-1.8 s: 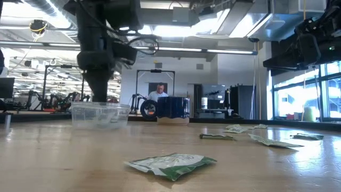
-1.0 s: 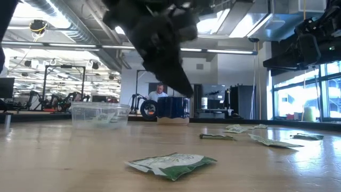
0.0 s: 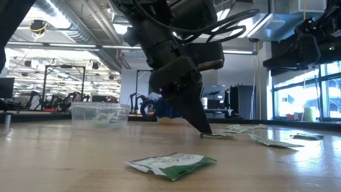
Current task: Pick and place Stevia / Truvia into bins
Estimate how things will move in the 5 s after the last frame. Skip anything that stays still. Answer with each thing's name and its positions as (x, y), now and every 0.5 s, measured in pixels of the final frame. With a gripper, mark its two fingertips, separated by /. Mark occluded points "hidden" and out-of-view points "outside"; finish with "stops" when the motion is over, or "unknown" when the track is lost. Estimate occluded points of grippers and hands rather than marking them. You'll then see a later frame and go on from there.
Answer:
green and white sweetener packet: (217, 137) (203, 107) (161, 74) (128, 75) (109, 101) (95, 121) stops
green and white sweetener packet: (171, 165) (171, 165) (171, 165) (171, 165) (171, 165) (171, 165) (171, 165) (171, 165) (162, 131) (152, 92) (116, 77)
robot's left gripper: (207, 134)/(207, 135) (202, 118)/(202, 118) (147, 63)/(147, 63) (107, 85)/(107, 85) (104, 100)/(105, 100) (168, 44)/(166, 39) (186, 94)/(180, 92) (179, 138)/(170, 141) (172, 163)/(164, 167) (160, 97)/(158, 97) (114, 70)/(113, 70)

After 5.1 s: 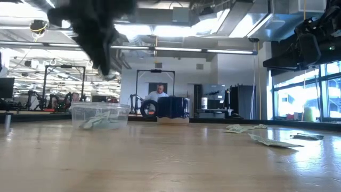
green and white sweetener packet: (108, 75) (106, 104) (107, 115) stops
green and white sweetener packet: hidden hidden hidden hidden hidden hidden hidden hidden hidden (176, 24) (162, 28)
robot's left gripper: (106, 75)/(106, 75) (106, 99)/(106, 100) (119, 64)/(119, 65) (123, 38)/(123, 34) (116, 57)/(116, 54) (116, 56)/(116, 54) (116, 57)/(116, 54) (116, 57)/(115, 55) (122, 45)/(121, 43) (145, 34)/(144, 33) (161, 38)/(163, 36)
robot's right gripper: (263, 65)/(263, 66) (263, 64)/(263, 66) (264, 37)/(264, 39) (255, 64)/(255, 67) (324, 93)/(316, 97) outside outside outside (218, 28)/(218, 28) (173, 21)/(173, 21) (160, 25)/(160, 25)

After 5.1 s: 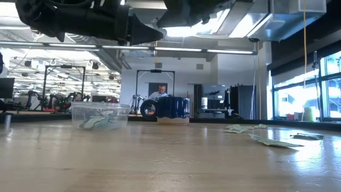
green and white sweetener packet: (159, 29) (160, 31) (160, 31) (155, 49) (135, 74) (112, 99) (107, 114) (111, 115) stops
green and white sweetener packet: (307, 137) (307, 137) (307, 137) (307, 137) (307, 137) (307, 137) (307, 137) (307, 137) (308, 137) (311, 137) (264, 96)
robot's left gripper: (161, 38)/(163, 36) (161, 36)/(163, 35) (162, 36)/(162, 36) (160, 47)/(160, 47) (114, 83)/(114, 83) (103, 101)/(102, 101) (108, 95)/(103, 97) (119, 58)/(116, 56) (121, 52)/(118, 50) (121, 52)/(118, 50) (131, 48)/(127, 48)
robot's right gripper: (160, 25)/(160, 25) (161, 27)/(161, 27) (161, 27)/(161, 27) (190, 12)/(193, 14) (237, 52)/(239, 53) (237, 53)/(239, 54) (258, 63)/(259, 65) (294, 105)/(296, 104) (304, 132)/(307, 132) (310, 136)/(310, 136) (276, 110)/(276, 110)

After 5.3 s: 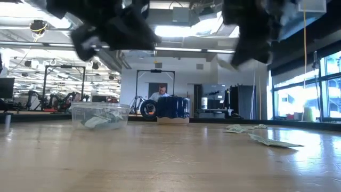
green and white sweetener packet: (228, 65) (200, 37) (191, 28) (189, 26) (189, 26) (182, 35) (150, 62) (117, 89) (101, 108) (109, 116) (109, 116)
robot's left gripper: (159, 42)/(154, 47) (185, 25)/(181, 37) (186, 27)/(183, 38) (186, 20)/(185, 26) (186, 22)/(185, 22) (185, 28)/(184, 29) (140, 78)/(140, 78) (103, 88)/(103, 88) (103, 102)/(103, 102) (114, 85)/(114, 84) (114, 83)/(113, 81)
robot's right gripper: (228, 66)/(228, 67) (203, 42)/(203, 42) (196, 30)/(196, 30) (194, 30)/(194, 31) (194, 30)/(194, 30) (195, 31)/(195, 39) (224, 64)/(222, 74) (222, 65)/(221, 74) (248, 82)/(241, 90) (256, 123)/(249, 123) (252, 128)/(244, 128)

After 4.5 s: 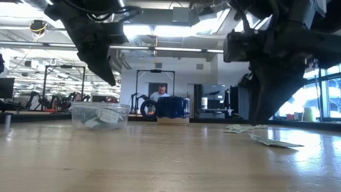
green and white sweetener packet: (274, 142) (274, 142) (271, 140) (241, 99) (203, 39) (182, 14) (177, 14) (175, 13) (175, 15) (127, 63) (110, 98)
robot's left gripper: (114, 85)/(114, 84) (114, 83)/(113, 81) (114, 83)/(113, 81) (119, 80)/(117, 79) (145, 33)/(140, 37) (172, 23)/(169, 31) (175, 11)/(172, 20) (172, 11)/(171, 13) (172, 16)/(172, 16) (129, 59)/(129, 59) (109, 94)/(109, 94)
robot's right gripper: (256, 123)/(249, 123) (252, 128)/(244, 128) (258, 146)/(252, 145) (251, 129)/(251, 129) (201, 43)/(201, 43) (184, 22)/(184, 22) (180, 21)/(180, 21) (178, 19)/(178, 20) (186, 25)/(185, 36) (206, 66)/(206, 71) (207, 68)/(207, 73)

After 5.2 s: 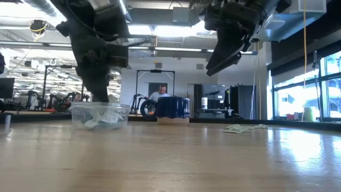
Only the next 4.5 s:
green and white sweetener packet: (105, 110) (108, 118) stops
green and white sweetener packet: (235, 131) (235, 131) (235, 131) (235, 131) (233, 130) (210, 92) (186, 42) (176, 8) (174, 7) (172, 7)
robot's left gripper: (106, 105)/(106, 105) (112, 98)/(112, 97) (124, 78)/(124, 76) (124, 78)/(124, 76) (124, 78)/(124, 76) (133, 70)/(131, 69) (164, 38)/(161, 39) (171, 22)/(167, 22) (173, 12)/(169, 12) (172, 13)/(169, 12)
robot's right gripper: (208, 69)/(208, 74) (222, 87)/(221, 90) (225, 107)/(223, 107) (226, 118)/(224, 118) (228, 133)/(227, 132) (218, 115)/(218, 115) (180, 11)/(180, 11) outside outside outside

